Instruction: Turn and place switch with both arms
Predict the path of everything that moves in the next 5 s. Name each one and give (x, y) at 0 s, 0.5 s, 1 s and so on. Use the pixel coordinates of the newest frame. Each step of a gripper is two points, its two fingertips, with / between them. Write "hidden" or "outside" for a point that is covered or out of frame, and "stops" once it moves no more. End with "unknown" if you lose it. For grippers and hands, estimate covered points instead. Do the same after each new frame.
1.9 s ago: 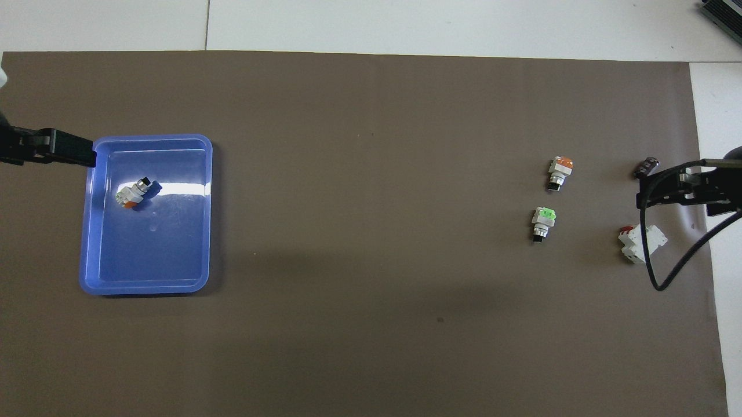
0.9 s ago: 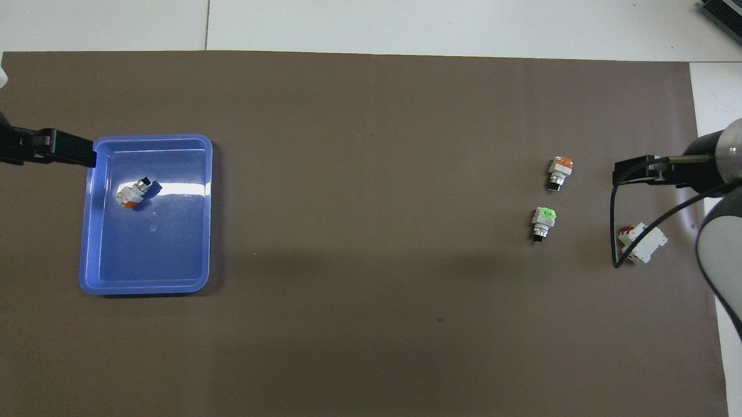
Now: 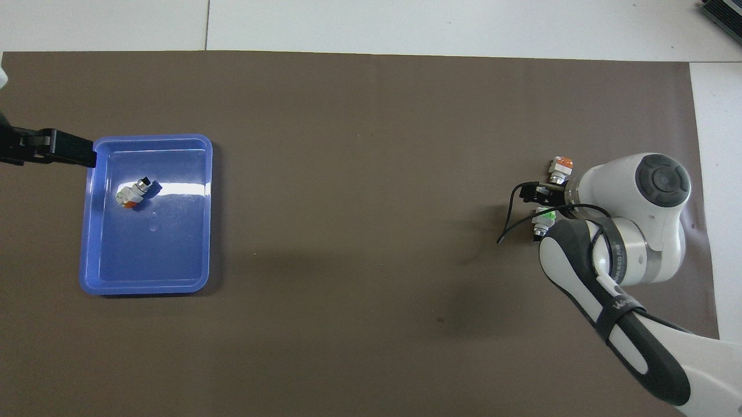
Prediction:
green and white rotary switch: (543, 224) (543, 224) (543, 224) (537, 224) (503, 203) (448, 217) (368, 211) (317, 193) (311, 197) (295, 215) (296, 215)
robot's left gripper: (90, 159)/(22, 157) (90, 159)/(22, 157) (90, 159)/(22, 157) (90, 159)/(22, 157) (90, 159)/(22, 157) (90, 159)/(22, 157) (111, 159)/(48, 159) (158, 145)/(112, 169) (191, 144)/(162, 187) (237, 163)/(220, 201) (248, 178)/(236, 219)
robot's right gripper: (566, 209)/(527, 197) (563, 218)/(525, 206) (560, 220)/(527, 210) (544, 218)/(529, 210) (508, 205)/(495, 190) (453, 227)/(443, 205) (371, 229)/(369, 200) (316, 210)/(320, 182) (311, 214)/(315, 186) (297, 230)/(299, 202) (298, 230)/(300, 201)

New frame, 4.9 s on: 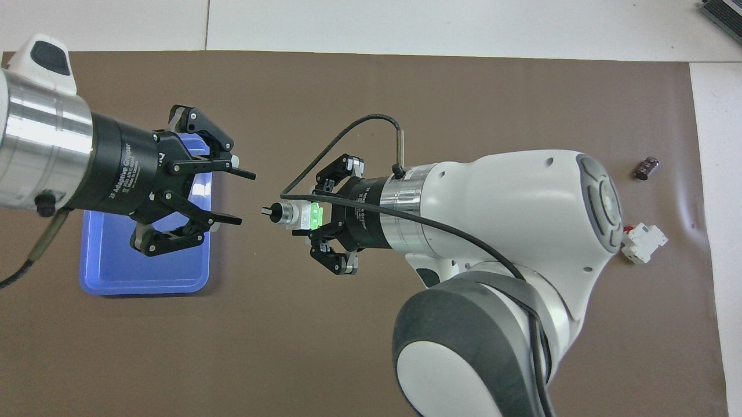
robot's left gripper: (248, 176)/(236, 218) (252, 198)/(240, 238) (269, 185)/(263, 224) (268, 192)/(264, 228) (275, 202)/(272, 225) (275, 209)/(274, 216) (276, 208)/(274, 215) (278, 207)/(274, 211) (277, 210)/(271, 212) (276, 214)/(270, 213) (274, 220)/(269, 217)

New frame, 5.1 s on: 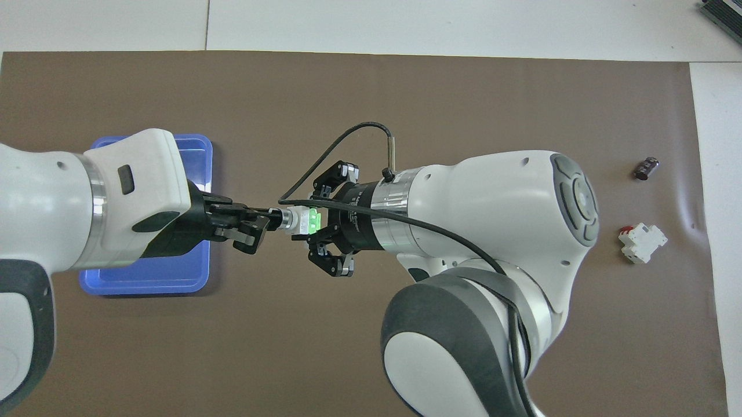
green and white rotary switch: (293, 220) (293, 221) (288, 235) (241, 236) (151, 239) (151, 237) (157, 234) (165, 231) stops
robot's left gripper: (274, 220)/(269, 218) (273, 221)/(269, 219) (270, 233)/(265, 231) (223, 235)/(218, 233) (131, 238)/(126, 237) (131, 238)/(126, 238) (143, 228)/(130, 227) (133, 189)/(89, 186) (149, 161)/(99, 159) (167, 171)/(110, 168) (109, 156)/(41, 161)
robot's right gripper: (297, 235)/(299, 207) (297, 236)/(298, 209) (305, 245)/(309, 185) (328, 262)/(320, 197) (435, 227)/(395, 184) (580, 171)/(525, 156) (660, 200)/(599, 188) (693, 205)/(630, 197) stops

